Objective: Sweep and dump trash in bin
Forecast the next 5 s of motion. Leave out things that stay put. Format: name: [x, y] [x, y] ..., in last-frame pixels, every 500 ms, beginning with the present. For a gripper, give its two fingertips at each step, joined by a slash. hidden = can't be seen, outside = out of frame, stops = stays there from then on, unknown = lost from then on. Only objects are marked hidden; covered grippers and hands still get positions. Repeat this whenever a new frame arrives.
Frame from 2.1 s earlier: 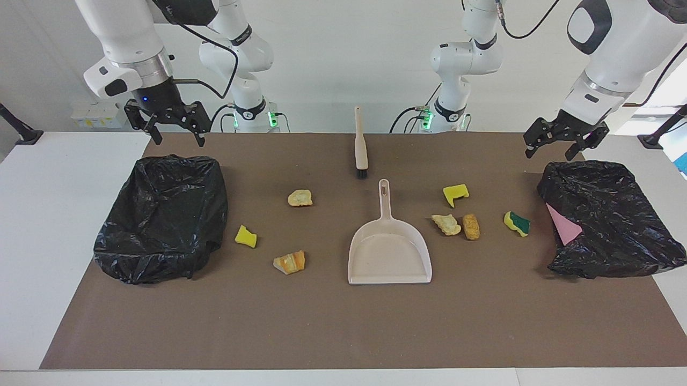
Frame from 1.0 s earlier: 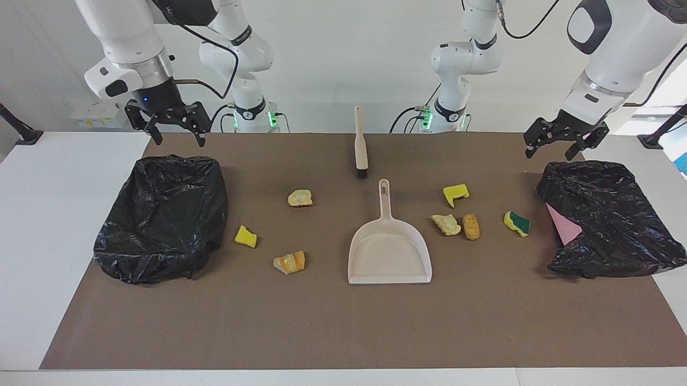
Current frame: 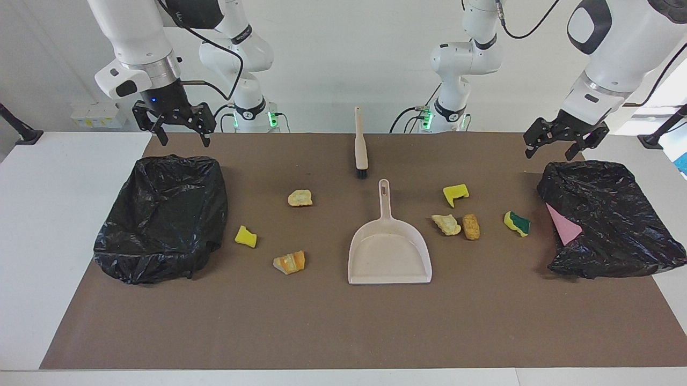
robot's left gripper: [530, 156]/[567, 157] [530, 156]/[567, 157] [505, 148]/[541, 152] [456, 139]/[488, 146] [436, 139]/[465, 146] [405, 149]/[431, 153] [376, 144]/[401, 147] [357, 133]/[381, 137] [347, 127]/[371, 130] [342, 132]/[363, 135] [344, 130]/[362, 132]
robot's right gripper: [172, 145]/[212, 146] [206, 152]/[246, 151] [265, 173]/[304, 173] [331, 190]/[367, 190] [358, 202]/[391, 201] [373, 207]/[404, 204] [371, 208]/[400, 205] [376, 209]/[393, 207] [377, 208]/[388, 207] [352, 213]/[362, 209] [332, 221]/[339, 214]

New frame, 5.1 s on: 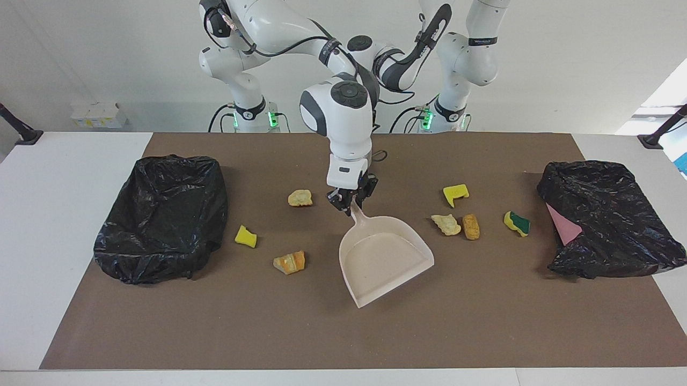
beige dustpan: [380, 252] [373, 238] [369, 233] [365, 224] [366, 220] [370, 218] stops
beige hand brush with black bristles: hidden [361, 147] [379, 150] [426, 164] [485, 180] [540, 192] [536, 194] [510, 197] [469, 199] [411, 196] [390, 193]
notched yellow sponge piece: [455, 193] [455, 193] [455, 193] [455, 193] [455, 193] [455, 193] [455, 193] [455, 193] [440, 189] [408, 180] [405, 179]
green and yellow sponge piece: [517, 223] [517, 223] [517, 223] [517, 223] [517, 223] [517, 223] [515, 223] [501, 225] [457, 222] [394, 212] [370, 208]
golden brown nugget: [470, 226] [470, 226] [470, 226] [470, 226] [470, 226] [470, 226] [470, 226] [469, 226] [442, 224] [384, 221] [367, 223]
pale and orange bread piece: [445, 224] [445, 224] [445, 224] [445, 224] [445, 224] [445, 224] [445, 224] [445, 224] [426, 228] [388, 236] [385, 236]
robot's left gripper: [348, 131]/[361, 132] [358, 130]/[365, 130] [380, 134]/[388, 133] [423, 147]/[430, 145] [474, 164]/[481, 162] [517, 173]/[524, 171] [511, 175]/[518, 174] [485, 178]/[493, 177] [446, 178]/[453, 179] [402, 173]/[409, 175] [383, 173]/[391, 174]
robot's right gripper: [329, 222]/[336, 215] [329, 223]/[332, 214] [326, 222]/[328, 213] [325, 220]/[325, 210] [328, 223]/[328, 214] [333, 217]/[332, 209] [333, 213]/[332, 204] stops

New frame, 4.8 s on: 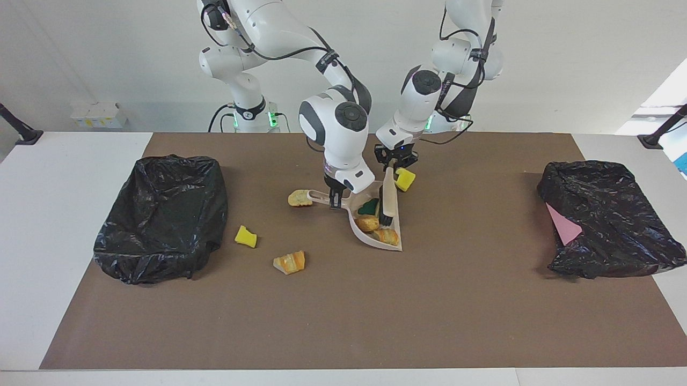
beige hand brush with black bristles: [388, 193] [394, 193] [411, 184] [419, 168] [414, 155] [412, 149] [410, 153] [409, 164] [401, 176] [391, 189] [393, 187]
notched yellow sponge piece: [405, 179] [405, 179] [405, 174] [405, 167] [403, 162] [402, 166] [403, 175] [405, 182] [398, 200] [387, 220] [386, 220]
robot's left gripper: [383, 171]/[391, 173] [391, 170]/[399, 170] [395, 166]/[401, 163] [392, 153]/[397, 148] [387, 145]/[391, 140] [390, 140]/[394, 135] [377, 140]/[381, 135] [383, 160]/[387, 156] [392, 179]/[397, 175] [380, 172]/[387, 171] [386, 169]/[393, 169]

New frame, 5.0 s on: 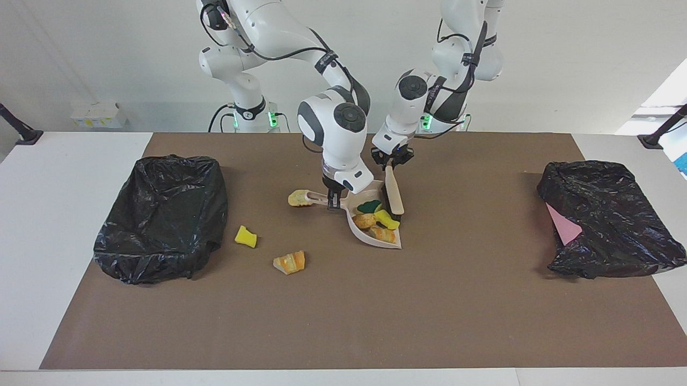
beige dustpan: [367, 212] [355, 214] [344, 211] [285, 202] [183, 191] [147, 190] [146, 190] [141, 190] [138, 183] [119, 176] [107, 166]
beige hand brush with black bristles: [393, 188] [407, 181] [406, 181] [386, 169] stops
notched yellow sponge piece: [386, 220] [380, 216] [369, 212] [314, 200] [213, 188] [179, 189] [177, 191] [179, 190] [186, 186] stops
green and yellow sponge piece: [369, 207] [360, 208] [347, 205] [291, 193] [191, 182] [156, 182] [154, 183] [151, 184] [152, 180] [141, 175] [138, 171]
golden brown nugget: [365, 221] [355, 222] [343, 220] [287, 209] [186, 198] [153, 196] [155, 196] [161, 197] [180, 197] [175, 200] [173, 200]
pale and orange bread piece: [382, 234] [372, 238] [360, 235] [304, 227] [201, 214] [167, 212] [167, 211] [165, 212] [176, 211] [173, 216] [172, 218]
robot's left gripper: [385, 169]/[392, 169] [397, 160]/[404, 160] [392, 158]/[400, 157] [374, 149]/[381, 148] [372, 151]/[383, 149] [373, 161]/[398, 157] [413, 178]/[439, 173] [474, 178]/[504, 175] [515, 172]/[548, 172] [528, 160]/[564, 161] [530, 159]/[567, 159]
robot's right gripper: [331, 209]/[331, 201] [318, 211]/[319, 202] [276, 207]/[277, 198] [211, 200]/[213, 190] [116, 191]/[119, 181] [84, 194]/[87, 185] [93, 188]/[94, 180] [87, 187]/[88, 178] [90, 171]/[91, 162] [70, 155]/[72, 145] [61, 139]/[64, 129]

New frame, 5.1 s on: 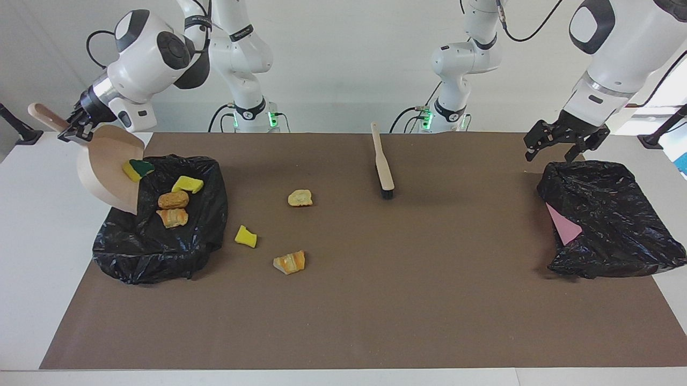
beige dustpan: [105, 164] [105, 156] [148, 167] [191, 189] [255, 220] [330, 248] [385, 263] [393, 262] stops
green and yellow sponge piece: [138, 169] [168, 180] hidden hidden [171, 179] stops
robot's left gripper: [529, 158]/[565, 159] [523, 154]/[560, 155] [524, 148]/[562, 150] [518, 145]/[555, 147] [516, 141]/[553, 144] [516, 140]/[553, 143] [517, 140]/[554, 142] [517, 139]/[554, 142] [517, 139]/[554, 142] [508, 150]/[545, 154] [474, 171]/[510, 177]
robot's right gripper: [65, 135]/[68, 125] [70, 124]/[73, 114] [104, 135]/[109, 126] [173, 166]/[182, 159] [257, 191]/[268, 187] [333, 207]/[344, 206] [372, 221]/[382, 220] [382, 220]/[392, 219] [382, 222]/[396, 222] [367, 196]/[397, 196] [355, 148]/[384, 145]

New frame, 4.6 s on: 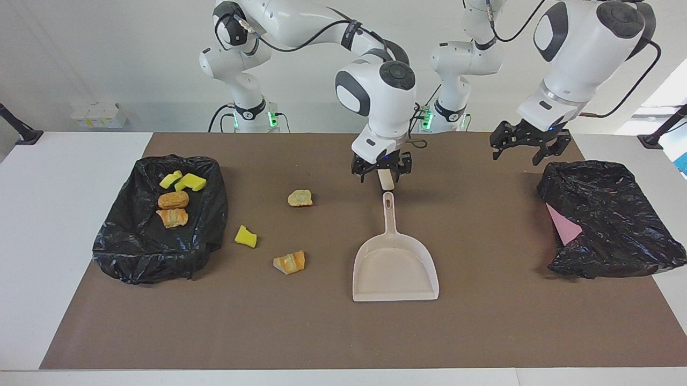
beige dustpan: [394, 263] [394, 263] [394, 263] [394, 263] [394, 263] [393, 263] [393, 266] [426, 259] [443, 241] [423, 221] [413, 213]
beige hand brush with black bristles: [383, 166] [383, 166] [383, 166] [383, 166] [383, 166] [383, 166] [380, 166] [350, 164] [298, 178] [248, 209] [240, 218]
robot's left gripper: [499, 156]/[536, 161] [465, 174]/[501, 180] [423, 194]/[457, 200] [381, 210]/[411, 214] [374, 213]/[399, 215] [382, 215]/[394, 216] [392, 215]/[402, 216] [436, 200]/[448, 203] [468, 193]/[480, 199] [466, 183]/[474, 191] [447, 173]/[453, 181]
robot's right gripper: [363, 183]/[395, 183] [358, 142]/[386, 139] [358, 141]/[384, 138] [363, 142]/[387, 138] [365, 142]/[384, 139] [372, 141]/[379, 140] [373, 139]/[380, 139] [349, 135]/[356, 136] [309, 142]/[317, 145] [255, 173]/[262, 175] [229, 189]/[237, 191]

